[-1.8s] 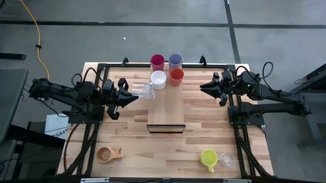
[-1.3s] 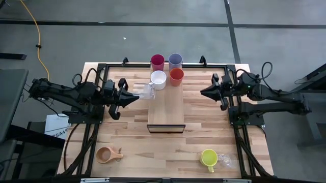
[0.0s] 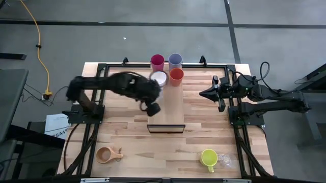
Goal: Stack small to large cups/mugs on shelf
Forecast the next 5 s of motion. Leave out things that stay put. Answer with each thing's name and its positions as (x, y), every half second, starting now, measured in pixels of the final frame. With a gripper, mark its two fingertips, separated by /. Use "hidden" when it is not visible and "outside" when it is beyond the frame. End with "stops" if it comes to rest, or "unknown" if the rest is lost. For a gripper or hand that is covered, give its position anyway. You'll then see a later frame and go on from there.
robot's left gripper: (155, 99)/(155, 99) (158, 103)/(158, 103) (156, 102)/(157, 104) (155, 98)/(157, 104) (154, 92)/(155, 98) (155, 107)/(155, 107) (156, 110)/(156, 110) (157, 101)/(157, 101) (151, 106)/(151, 106) (140, 92)/(140, 92) (142, 95)/(142, 95)

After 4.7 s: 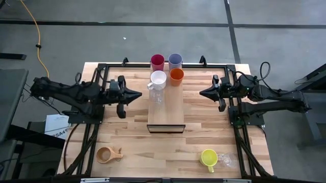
wooden cup with handle: (107, 155) (107, 155) (107, 155) (107, 155) (107, 155) (107, 155) (109, 155) (111, 156) (114, 156) (140, 109) (151, 97)
robot's left gripper: (142, 94)/(142, 94) (142, 95)/(142, 95) (141, 91)/(141, 96) (140, 92)/(141, 102) (122, 131)/(121, 140) (107, 143)/(105, 152) (106, 142)/(105, 150) (106, 146)/(106, 147) (112, 147)/(112, 148) (139, 100)/(139, 101) (151, 94)/(151, 95)

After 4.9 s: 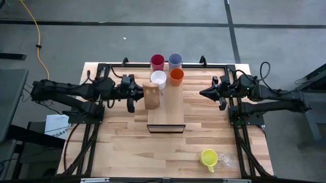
wooden cup with handle: (151, 96) (150, 102) (151, 103) (152, 113) (155, 114) stops
robot's left gripper: (151, 91)/(151, 91) (150, 97)/(150, 98) (150, 97)/(150, 98) (149, 103)/(149, 104) (151, 106)/(151, 106) (152, 108)/(152, 109) (151, 107)/(151, 110) (152, 106)/(152, 110) (154, 106)/(154, 110) (156, 105)/(157, 109) (151, 104)/(151, 108)

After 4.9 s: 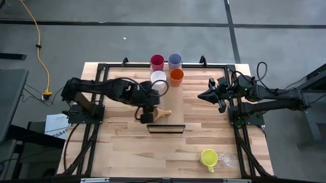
robot's left gripper: (157, 103)/(157, 107) (133, 114)/(133, 114) (139, 116)/(139, 116) (142, 115)/(142, 115) (145, 110)/(145, 110) (142, 109)/(142, 109) (140, 92)/(140, 92) (132, 92)/(132, 92) (132, 89)/(132, 92) (132, 86)/(132, 91) (131, 84)/(132, 90)
robot's right gripper: (198, 96)/(198, 96) (197, 96)/(197, 96) (197, 96)/(197, 96) (197, 96)/(197, 96) (197, 96)/(197, 96) (197, 96)/(197, 96) (198, 95)/(198, 95) (197, 93)/(197, 93) (197, 93)/(197, 93) (197, 93)/(197, 93) (204, 116)/(204, 113)

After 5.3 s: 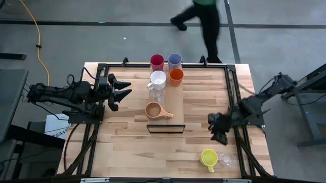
yellow-green mug: (209, 159) (209, 159) (210, 157) (211, 156) (212, 121) (205, 101) (203, 95) (200, 98) (194, 94) (184, 95) (180, 97)
robot's right gripper: (211, 139)/(212, 133) (211, 151)/(213, 145) (211, 156)/(212, 149) (211, 148)/(211, 148) (214, 114)/(214, 114) (203, 96)/(203, 96) (201, 91)/(201, 91) (200, 91)/(200, 91) (195, 88)/(195, 88) (188, 92)/(188, 92) (184, 94)/(184, 94)

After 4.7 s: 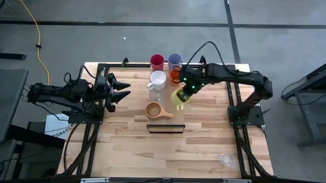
yellow-green mug: (181, 97) (179, 97) (177, 96) (176, 94) (176, 94) (176, 94) (176, 93) stops
robot's right gripper: (185, 93)/(185, 93) (183, 94)/(183, 94) (180, 92)/(182, 91) (178, 88)/(180, 86) (179, 85)/(181, 83) (172, 103)/(172, 102) (171, 105)/(171, 105) (174, 105)/(174, 105) (178, 101)/(178, 101) (181, 103)/(181, 103) (184, 102)/(184, 102)

